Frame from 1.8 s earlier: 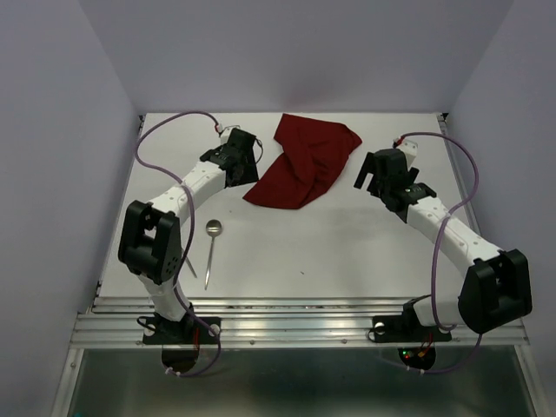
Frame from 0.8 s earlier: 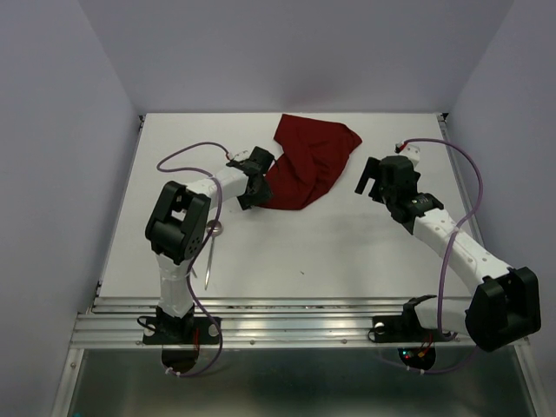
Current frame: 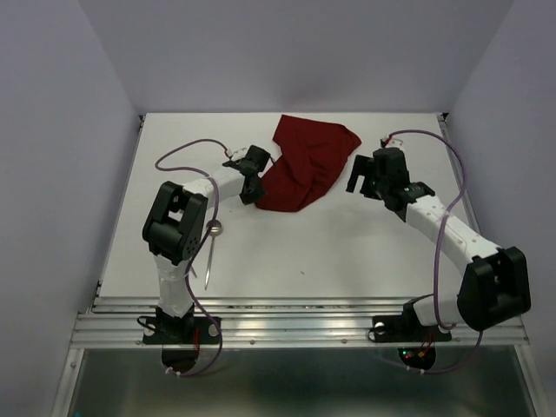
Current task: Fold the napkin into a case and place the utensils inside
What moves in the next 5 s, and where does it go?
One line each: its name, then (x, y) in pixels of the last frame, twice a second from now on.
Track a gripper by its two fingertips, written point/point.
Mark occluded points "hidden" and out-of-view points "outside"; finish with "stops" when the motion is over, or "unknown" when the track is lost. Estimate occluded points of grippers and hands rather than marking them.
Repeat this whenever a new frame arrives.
dark red cloth napkin: (306, 163) (301, 170) (299, 173) (298, 175) (298, 176) (304, 167) (327, 134) (354, 167) (334, 199) (329, 191) (325, 182)
robot's left gripper: (255, 201)/(255, 201) (250, 209)/(250, 209) (250, 210)/(250, 210) (249, 212)/(249, 212) (249, 214)/(249, 214) (243, 188)/(243, 188) (228, 110)/(228, 110) (241, 142)/(241, 142) (258, 208)/(258, 208) (255, 206)/(255, 206) (250, 203)/(250, 203)
robot's right gripper: (349, 182)/(376, 187) (311, 161)/(325, 164) (285, 144)/(301, 147) (278, 145)/(292, 148) (281, 151)/(281, 151) (333, 133)/(333, 133) (389, 98)/(389, 98) (415, 135)/(416, 135) (401, 209)/(413, 219) (387, 225)/(394, 230) (381, 204)/(389, 209)

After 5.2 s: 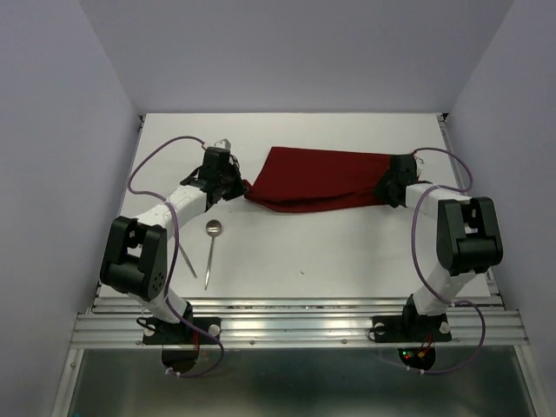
dark red cloth napkin: (323, 179) (323, 177) (323, 176) (323, 176) (329, 178) (333, 197) (334, 206) (334, 206) (334, 205) (332, 192) (341, 140)
robot's left gripper: (247, 189)/(247, 189) (251, 185)/(251, 185) (251, 187)/(251, 187) (251, 187)/(251, 187) (252, 179)/(252, 179) (246, 215)/(246, 215) (246, 217)/(246, 217) (245, 216)/(245, 216) (245, 216)/(245, 216) (247, 209)/(247, 209) (252, 127)/(252, 127)
robot's right gripper: (376, 193)/(385, 198) (371, 164)/(383, 172) (366, 177)/(373, 181) (371, 175)/(371, 175) (392, 166)/(392, 166) (384, 232)/(398, 245) (380, 248)/(394, 265) (377, 262)/(389, 280) (375, 263)/(379, 271) (384, 248)/(384, 248) (421, 128)/(421, 128)

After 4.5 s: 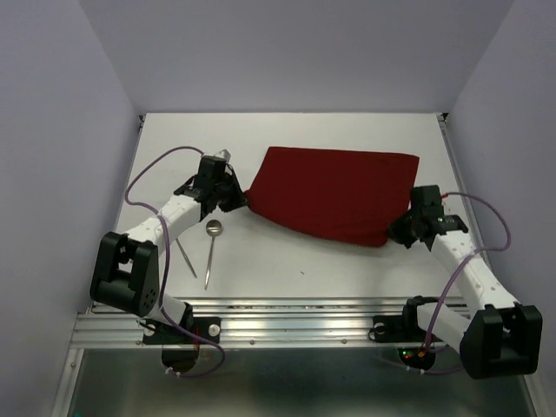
dark red cloth napkin: (332, 192) (341, 140) (342, 129) (336, 158) (324, 215) (305, 211) (309, 191) (310, 203) (310, 210) stops
robot's left gripper: (249, 202)/(249, 202) (249, 113)/(249, 113) (224, 69)/(224, 69) (174, 78)/(174, 78) (230, 118)/(230, 118) (241, 151)/(241, 151) (244, 128)/(244, 128) (240, 162)/(240, 162) (243, 192)/(243, 192) (240, 200)/(240, 200) (236, 209)/(236, 209)
robot's right gripper: (388, 233)/(388, 233) (428, 113)/(428, 113) (466, 69)/(466, 69) (505, 87)/(505, 87) (413, 129)/(413, 129) (376, 161)/(376, 161) (377, 137)/(377, 137) (377, 174)/(378, 175) (380, 203)/(381, 204) (380, 214)/(380, 214) (378, 231)/(378, 231)

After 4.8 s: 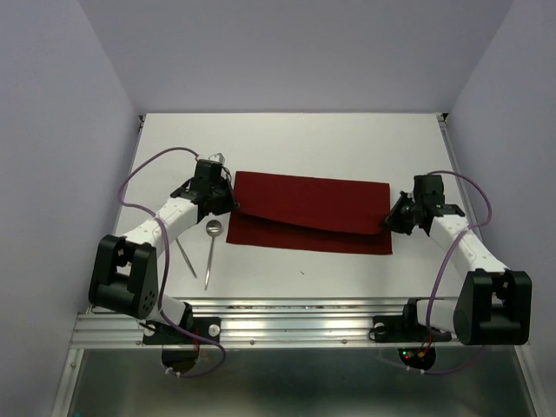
robot's left gripper: (237, 206)/(237, 206) (236, 209)/(236, 209) (234, 209)/(234, 209) (236, 224)/(236, 224) (237, 225)/(237, 225) (236, 221)/(236, 221) (237, 228)/(237, 228) (237, 229)/(237, 229) (227, 230)/(248, 222) (247, 201)/(250, 200) (251, 206)/(254, 205)
robot's right gripper: (379, 223)/(379, 223) (377, 236)/(377, 236) (378, 233)/(378, 233) (376, 243)/(376, 243) (376, 246)/(376, 246) (381, 241)/(381, 241) (383, 242)/(383, 242) (385, 242)/(385, 242) (383, 234)/(398, 247) (387, 230)/(390, 233) (385, 236)/(389, 239)

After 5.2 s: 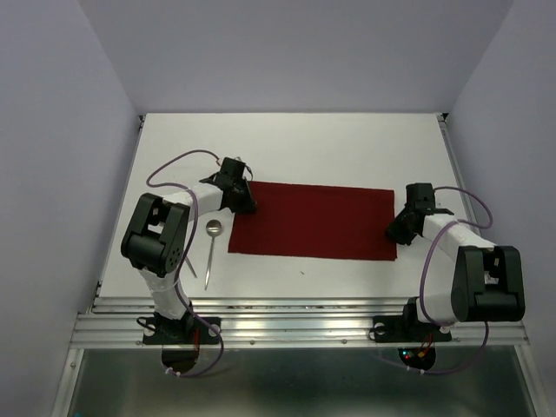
dark red cloth napkin: (314, 221) (320, 231) stops
robot's left gripper: (252, 210)/(255, 209) (260, 208)/(265, 207) (305, 187)/(309, 186) (306, 196)/(310, 195) (306, 195)/(309, 194) (306, 195)/(309, 194) (305, 195)/(309, 194) (302, 194)/(306, 194) (276, 191)/(279, 190) (252, 187)/(256, 186) (267, 191)/(271, 190)
robot's right gripper: (388, 234)/(391, 237) (384, 215)/(388, 218) (322, 186)/(323, 187) (319, 193)/(320, 194) (317, 189)/(317, 190) (325, 194)/(325, 194) (368, 194)/(368, 194) (388, 196)/(388, 196) (393, 196)/(393, 197) stops

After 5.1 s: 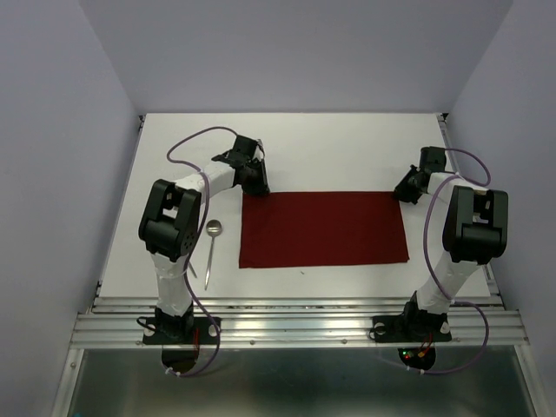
robot's left gripper: (265, 193)/(269, 192) (250, 194)/(254, 193) (249, 194)/(253, 193) (292, 178)/(296, 178) (321, 196)/(325, 196) (323, 196)/(327, 196) (324, 196)/(328, 195) (324, 195)/(328, 195) (324, 195)/(328, 195) (306, 183)/(310, 182) (262, 213)/(266, 212)
robot's right gripper: (395, 196)/(395, 196) (395, 196)/(395, 196) (395, 196)/(395, 196) (398, 193)/(412, 203) (396, 211)/(414, 224) (392, 215)/(407, 226) (393, 216)/(405, 224) (397, 220)/(397, 221) (398, 214)/(398, 214) (395, 213)/(395, 213) (370, 205)/(370, 205)

